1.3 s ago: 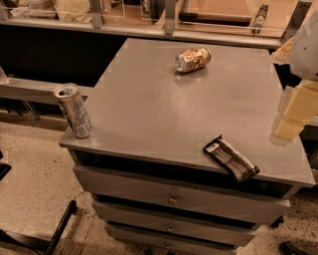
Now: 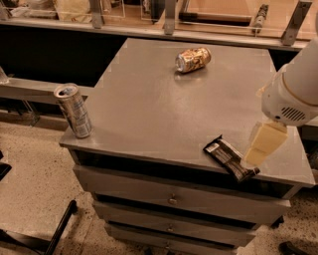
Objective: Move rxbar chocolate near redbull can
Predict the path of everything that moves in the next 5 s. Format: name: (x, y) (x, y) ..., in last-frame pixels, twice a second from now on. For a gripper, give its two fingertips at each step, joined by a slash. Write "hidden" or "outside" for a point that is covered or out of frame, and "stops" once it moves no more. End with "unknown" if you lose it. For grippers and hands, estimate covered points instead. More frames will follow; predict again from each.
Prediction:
dark chocolate rxbar: (231, 158) (231, 158) (231, 158) (231, 158) (230, 158) (228, 157) (231, 146) (235, 129) (233, 123) (185, 126) (131, 132)
robot gripper: (248, 165)/(249, 149) (241, 170)/(244, 151) (234, 175)/(238, 154) (230, 177)/(234, 155) (230, 174)/(234, 155) (231, 171)/(234, 155) (235, 158)/(236, 142) (239, 142)/(240, 127) (237, 135)/(238, 120) (190, 138)/(192, 123) (136, 143)/(139, 128)

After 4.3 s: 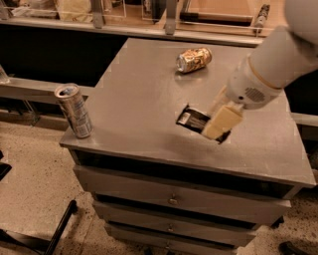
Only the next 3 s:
dark chocolate rxbar: (203, 124) (149, 130) (127, 127) (122, 121) (117, 116) (119, 118) (121, 120)
robot gripper: (208, 136)/(210, 121) (154, 142)/(157, 127) (132, 138)/(135, 124) (127, 131)/(129, 117) (122, 126)/(124, 112) (121, 125)/(124, 109) (120, 125)/(124, 107)

